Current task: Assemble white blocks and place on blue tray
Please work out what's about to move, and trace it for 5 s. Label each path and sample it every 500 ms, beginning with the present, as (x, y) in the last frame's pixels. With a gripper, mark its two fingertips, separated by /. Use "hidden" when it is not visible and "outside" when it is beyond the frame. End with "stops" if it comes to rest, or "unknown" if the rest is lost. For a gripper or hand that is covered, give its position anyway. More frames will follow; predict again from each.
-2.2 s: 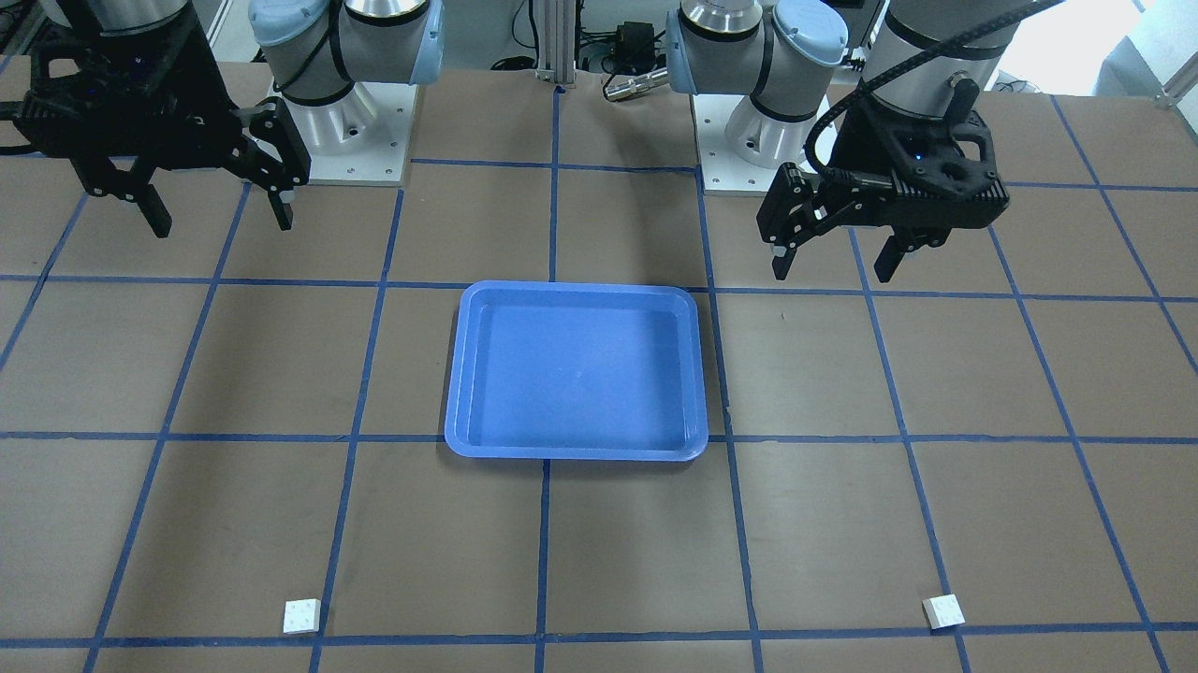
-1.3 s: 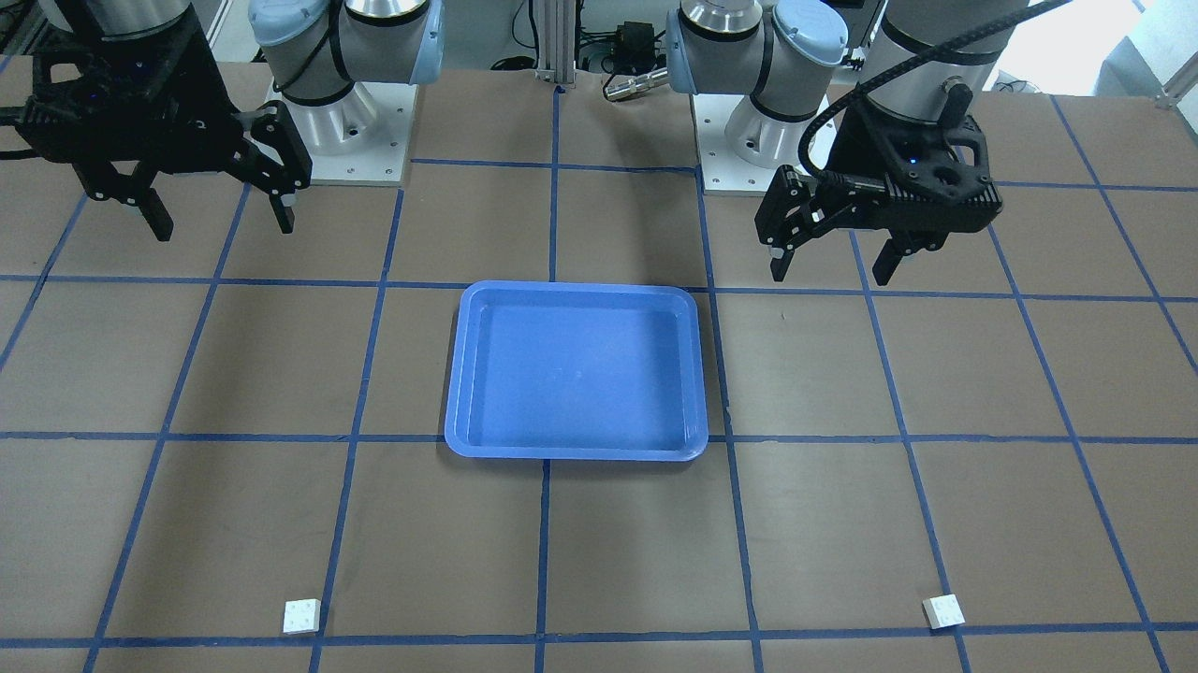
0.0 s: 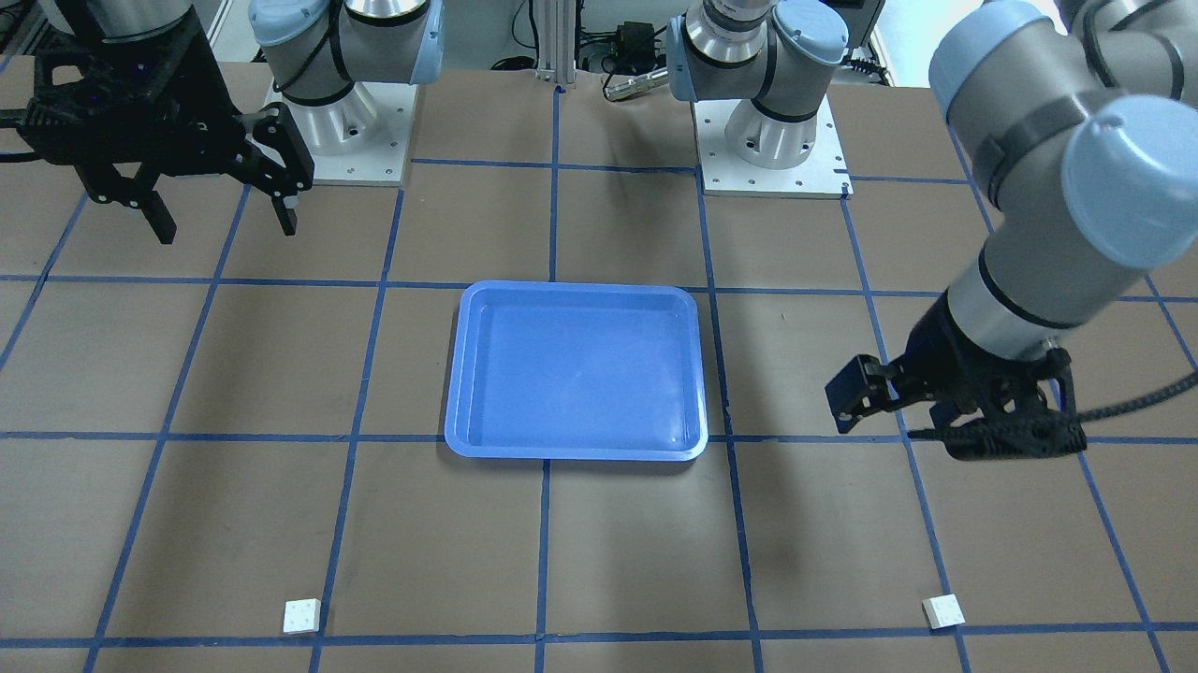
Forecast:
white block: (943, 611) (943, 611) (943, 611) (943, 611) (943, 611) (943, 611) (916, 590) hidden hidden hidden hidden
robot's left gripper: (935, 441)/(850, 446) (994, 538)/(918, 546) (1009, 583)/(937, 595) (985, 595)/(918, 606) (975, 605)/(912, 613) (957, 610)/(926, 614) (941, 596)/(914, 599) (825, 521)/(796, 521) (716, 446)/(688, 447) (638, 402)/(611, 404) (611, 385)/(585, 386)
robot's right gripper: (289, 231)/(178, 239) (289, 231)/(178, 239) (289, 232)/(178, 240) (288, 232)/(177, 240) (288, 232)/(178, 240) (288, 232)/(177, 240) (286, 266)/(177, 273) (261, 432)/(159, 461) (251, 512)/(176, 581) (242, 525)/(199, 604) (268, 530)/(242, 616)

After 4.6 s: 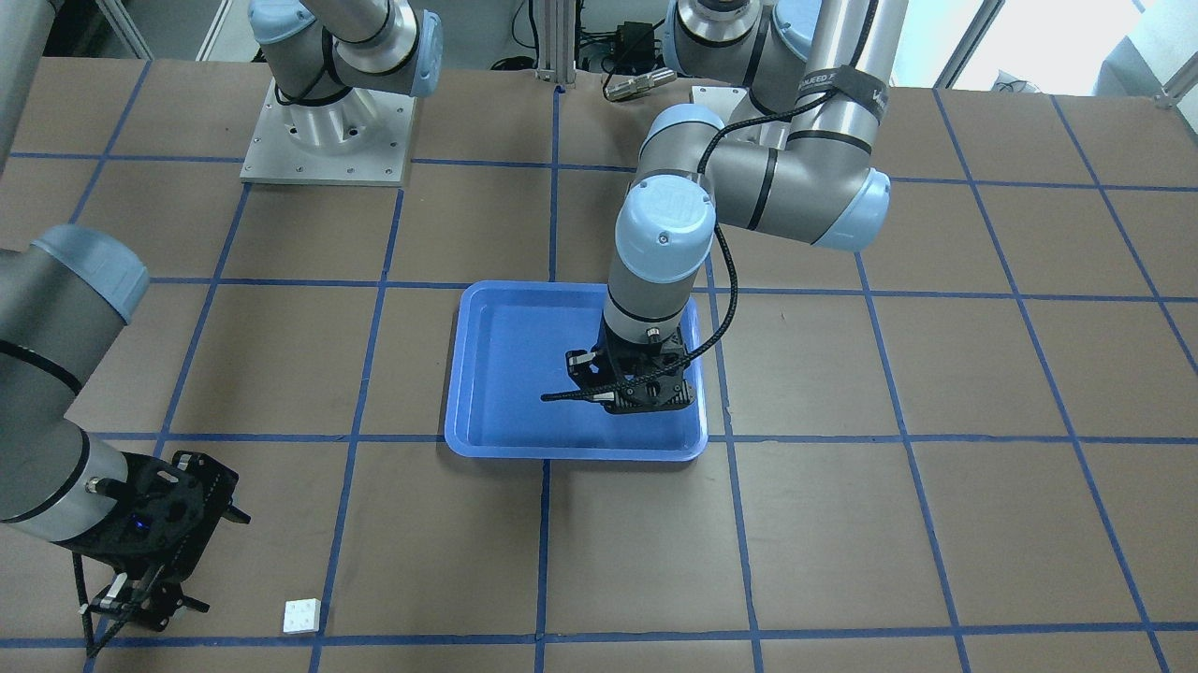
white block: (301, 615) (301, 615) (301, 615) (301, 615) (301, 615) (301, 615) (301, 618) (304, 610) (309, 597) (408, 517) (488, 447)
robot's left gripper: (633, 396)/(606, 399) (605, 382)/(580, 383) (598, 377)/(574, 376) (599, 376)/(575, 376) (601, 372)/(575, 373) (611, 372)/(565, 373) (606, 384)/(581, 384) (610, 388)/(602, 388) (621, 387)/(620, 387) stops
robot's right gripper: (245, 525)/(205, 605) (272, 534)/(251, 619) (289, 558)/(282, 633) (293, 580)/(281, 651) (295, 595)/(284, 660) (297, 599)/(288, 657) (300, 603)/(293, 648) (299, 608)/(294, 640) (303, 588)/(297, 621) (402, 502)/(399, 535) (500, 419)/(497, 447)

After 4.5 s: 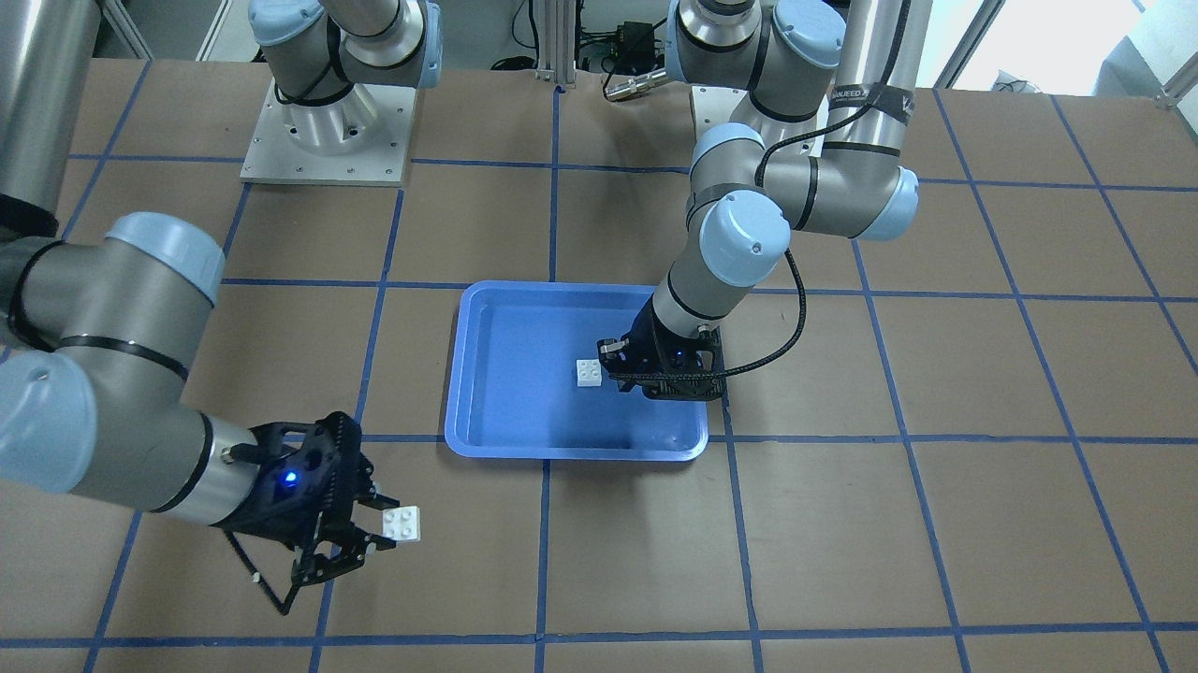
white block: (401, 523) (481, 453) (522, 406) (531, 381) (541, 378) (549, 375) (555, 372) (560, 370) stops
robot's right gripper: (392, 511)/(388, 545) (495, 422)/(492, 451) (516, 387)/(512, 411) (531, 368)/(525, 391) (539, 368)/(535, 389) (547, 364)/(545, 385) (551, 359)/(549, 380) (560, 356)/(558, 377) stops

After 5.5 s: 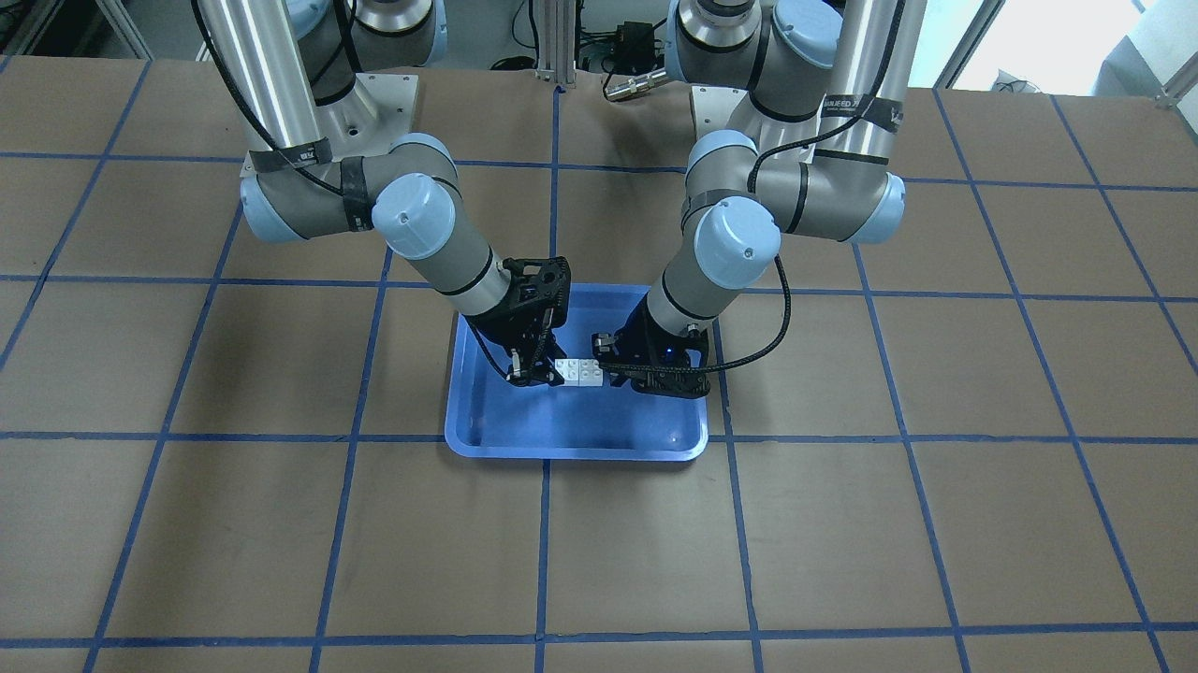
robot's left gripper: (614, 379)/(614, 379) (614, 379)/(614, 379) (613, 378)/(613, 378) (613, 378)/(613, 378) (613, 378)/(613, 378) (612, 378)/(611, 378) (607, 376)/(606, 376) (600, 372)/(599, 372) (609, 380)/(606, 380) (672, 380)/(663, 379) (805, 305)/(786, 302)
robot's right gripper: (563, 360)/(561, 380) (563, 360)/(561, 381) (563, 361)/(561, 381) (563, 354)/(558, 389) (555, 334)/(545, 389) (501, 283)/(479, 342) (406, 185)/(364, 253) (343, 132)/(264, 194) (314, 167)/(211, 198) (346, 223)/(245, 223) (345, 233)/(247, 232)

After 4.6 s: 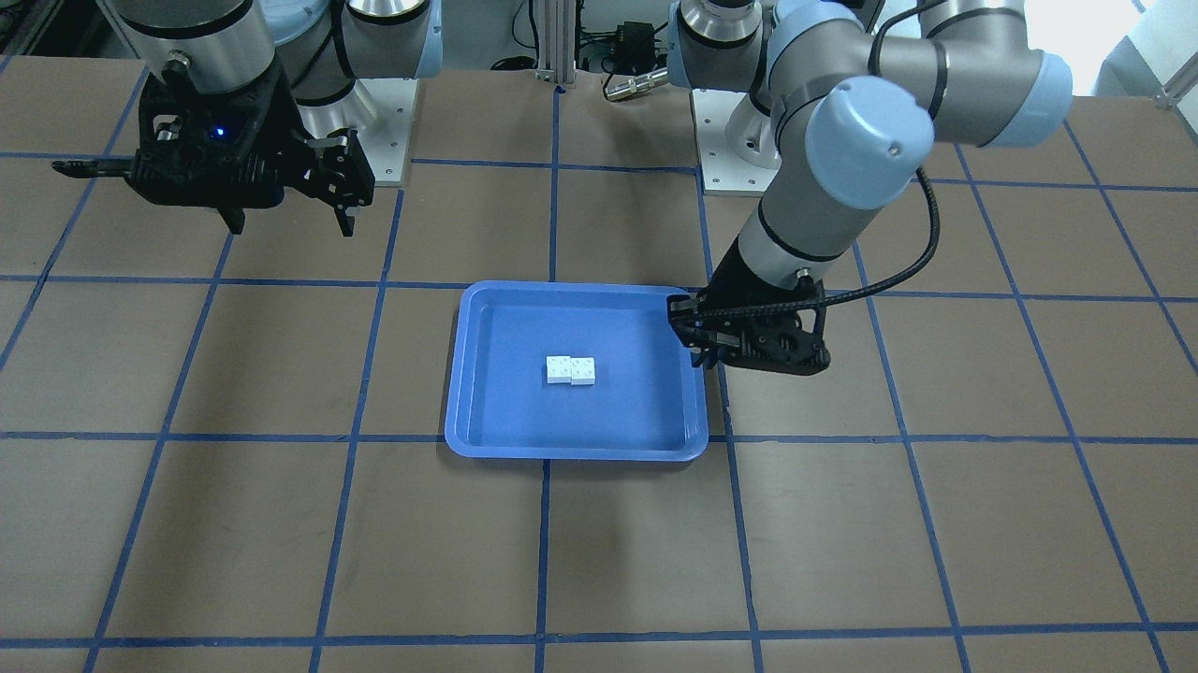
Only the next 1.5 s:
robot's left gripper: (696, 368)/(684, 366) (829, 298)/(796, 295) (906, 277)/(809, 271) (889, 274)/(793, 272)
robot's right gripper: (346, 227)/(246, 226) (346, 236)/(247, 235) (343, 235)/(244, 241) (319, 232)/(219, 236)

